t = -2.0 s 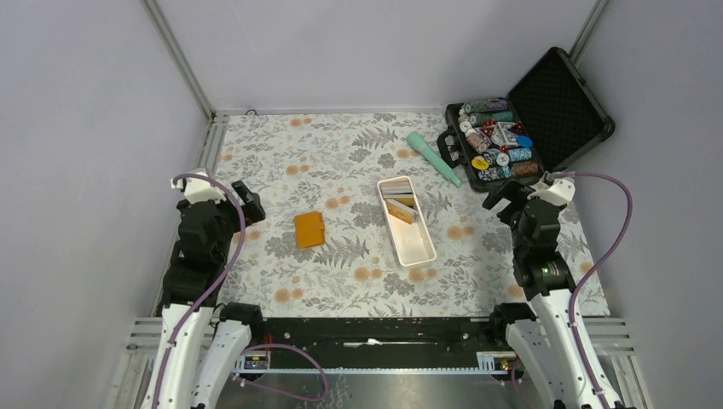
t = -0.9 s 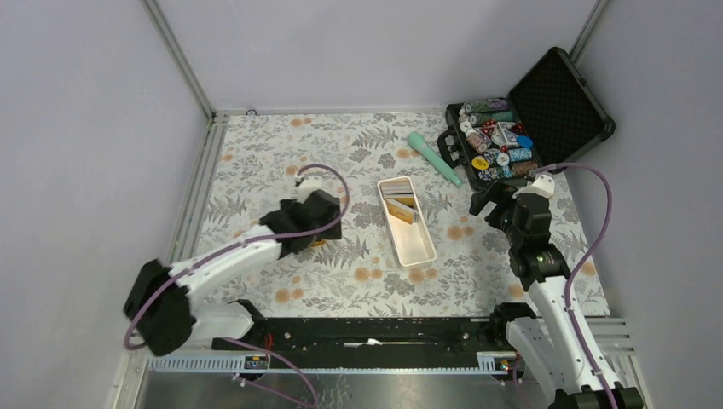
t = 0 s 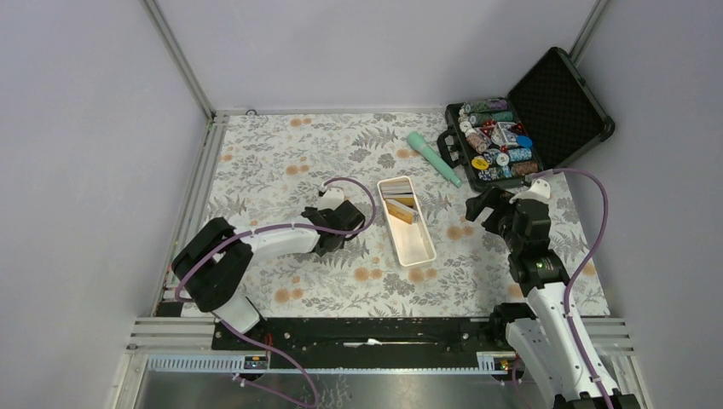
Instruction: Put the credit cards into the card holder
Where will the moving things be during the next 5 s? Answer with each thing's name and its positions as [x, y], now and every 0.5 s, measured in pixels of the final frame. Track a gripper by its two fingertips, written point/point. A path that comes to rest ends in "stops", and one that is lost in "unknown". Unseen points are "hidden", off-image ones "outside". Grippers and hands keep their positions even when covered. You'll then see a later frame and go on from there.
orange card holder: hidden [307, 227] hidden [302, 227] [302, 227] [303, 227] [306, 226] [312, 224] [333, 221] [337, 229] [320, 242]
robot's left gripper: [309, 235]/[330, 237] [316, 237]/[320, 238] [315, 228]/[316, 228] [273, 231]/[300, 220] [279, 231]/[299, 219] [287, 231]/[300, 223] [293, 232]/[301, 227] [290, 231]/[302, 222] [291, 212]/[311, 194] [315, 241]/[325, 214] [324, 246]/[328, 232]
robot's right gripper: [468, 201]/[496, 211] [467, 201]/[494, 211] [458, 204]/[485, 211] [391, 209]/[411, 208] [341, 223]/[359, 226] [322, 224]/[338, 227] [306, 219]/[319, 223] [314, 225]/[314, 225] [338, 211]/[339, 211] [342, 230]/[343, 230] [327, 239]/[327, 239]

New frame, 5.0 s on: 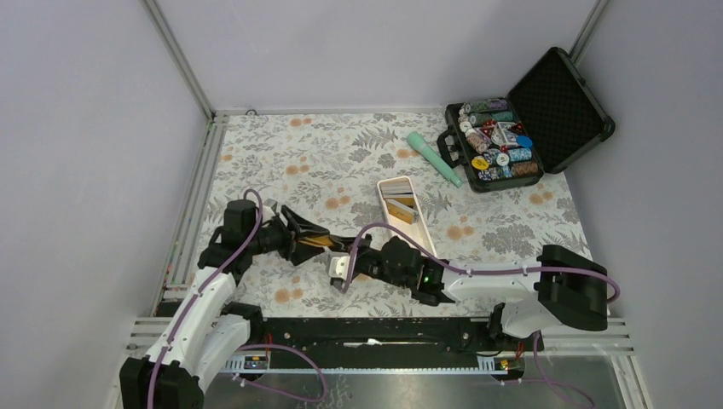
orange card holder: [320, 242] [324, 238] [313, 212] [317, 210] [319, 209] [333, 203] [354, 202] [360, 221] [362, 219] [363, 203] [357, 215]
robot's left gripper: [324, 247]/[328, 231] [325, 236]/[326, 234] [311, 207]/[312, 206] [314, 202]/[315, 202] [319, 205]/[319, 205] [321, 205]/[327, 209] [334, 224]/[343, 230] [348, 233]/[350, 238] [357, 241]/[358, 241] [356, 219]/[357, 219] [351, 229]/[352, 228]
robot's right gripper: [328, 239]/[328, 239] [327, 253]/[335, 226] [344, 239]/[369, 214] [349, 206]/[358, 207] [335, 197]/[337, 197] [337, 199]/[337, 199] [367, 193]/[367, 193] [368, 210]/[368, 210] [368, 213]/[370, 210] [382, 208]/[399, 195] [361, 226]/[374, 214]

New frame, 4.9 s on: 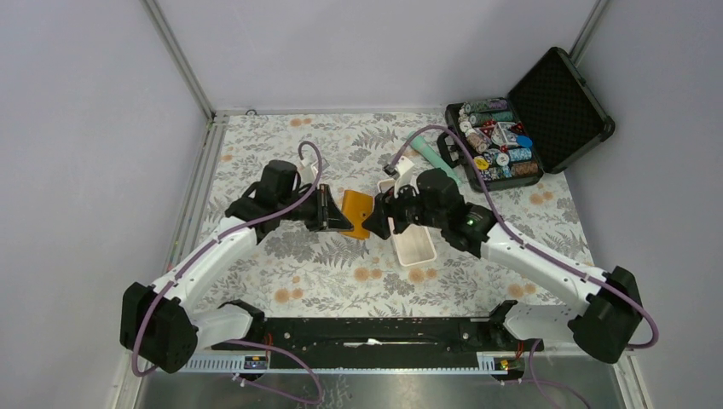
orange card holder: [357, 214] [355, 220] [352, 219] [352, 216] [355, 219] [351, 226] [355, 240] [359, 253] [360, 256] stops
robot's left gripper: [351, 227]/[352, 226] [352, 234]/[353, 233] [351, 234]/[352, 234] [352, 229]/[353, 228] [353, 232]/[354, 232] [346, 238]/[347, 238] [346, 255]/[346, 255] [349, 271]/[350, 271] stops
robot's right gripper: [363, 224]/[376, 212] [357, 229]/[367, 218] [357, 224]/[359, 222] [360, 217]/[360, 217] [374, 204]/[374, 204] [378, 206]/[391, 197] [373, 250]/[380, 233] [373, 263]/[372, 249] [372, 265]/[370, 251] [375, 268]/[370, 259] [372, 273]/[369, 265]

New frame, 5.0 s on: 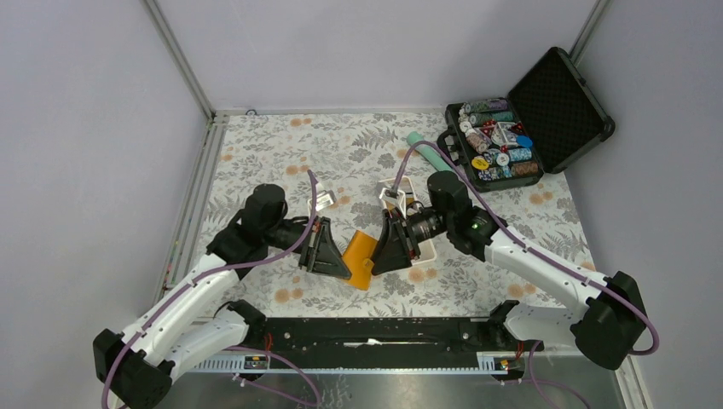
orange card holder: [360, 260] [359, 261] [357, 260] [355, 262] [352, 259] [342, 244] [334, 236] [332, 238] [338, 237] stops
robot's left gripper: [352, 272]/[352, 273] [355, 264]/[354, 273] [360, 253]/[362, 259] [361, 256]/[361, 256] [356, 250]/[357, 251] [340, 239]/[341, 239] [332, 232]/[333, 231] [331, 234]/[333, 234] [336, 232]/[337, 232] stops
robot's right gripper: [371, 273]/[368, 266] [368, 268]/[368, 268] [368, 268]/[368, 268] [364, 275]/[364, 275] [365, 269]/[366, 268] [367, 253]/[388, 232] [335, 248]/[348, 242] [330, 243]/[340, 239] [350, 230]/[360, 227] [349, 233]/[355, 231] [353, 233]/[356, 232]

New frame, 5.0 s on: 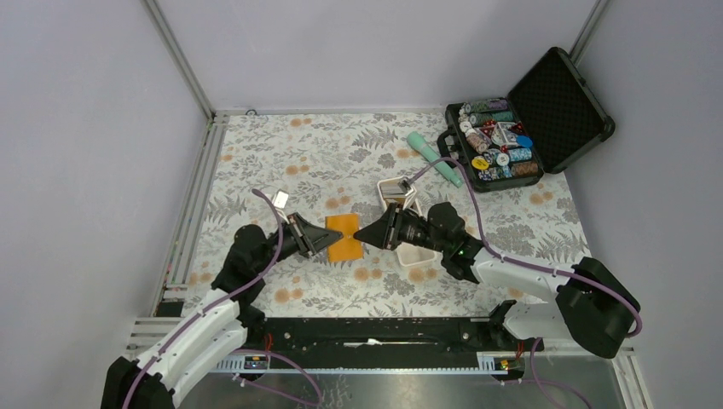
orange card holder: [343, 237] [353, 237] [363, 236] stops
robot's left gripper: [341, 233]/[342, 233] [341, 236]/[346, 236] [321, 246]/[341, 242] [319, 249]/[339, 245] [315, 256]/[336, 250] [323, 257]/[346, 253] [334, 245]/[358, 242] [353, 237]/[354, 237] [351, 240]/[351, 240] [343, 240]/[344, 240] [336, 244]/[336, 244]
robot's right gripper: [353, 235]/[355, 234] [354, 237]/[354, 237] [367, 231]/[367, 231] [351, 241]/[353, 240] [338, 244]/[344, 242] [345, 231]/[345, 231] [350, 224]/[350, 224] [352, 226]/[352, 226] [342, 225]/[367, 223] [354, 219]/[385, 218] [367, 226]/[394, 223]

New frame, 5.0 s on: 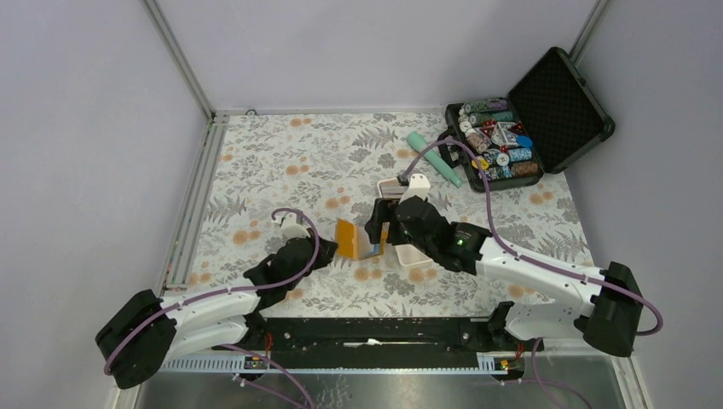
robot's right gripper: [366, 226]/[394, 223] [356, 235]/[374, 232] [360, 249]/[374, 247] [366, 255]/[382, 253] [367, 251]/[382, 251] [364, 253]/[378, 254] [362, 253]/[376, 254] [351, 245]/[362, 246] [338, 248]/[352, 248] [343, 241]/[361, 241] [355, 248]/[366, 248]

